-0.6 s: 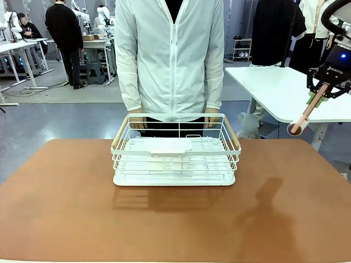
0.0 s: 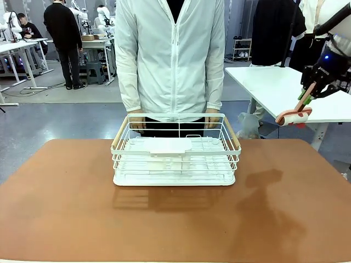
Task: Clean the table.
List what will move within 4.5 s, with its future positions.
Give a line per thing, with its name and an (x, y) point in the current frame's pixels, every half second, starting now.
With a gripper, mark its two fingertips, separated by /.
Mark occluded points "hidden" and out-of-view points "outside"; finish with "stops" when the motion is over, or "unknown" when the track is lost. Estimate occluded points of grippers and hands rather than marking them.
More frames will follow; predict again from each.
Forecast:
pink lint roller: (297, 110) (291, 121) (284, 133) (280, 144) (280, 148) (280, 149) (282, 153) (282, 155) (283, 157) (284, 159)
robot's right gripper: (305, 103)/(301, 100) (296, 114)/(294, 110) (291, 123)/(289, 119) (286, 139)/(285, 135) (287, 143)/(285, 139) (292, 151)/(286, 136) (304, 159)/(294, 141) (314, 158)/(301, 138) stops

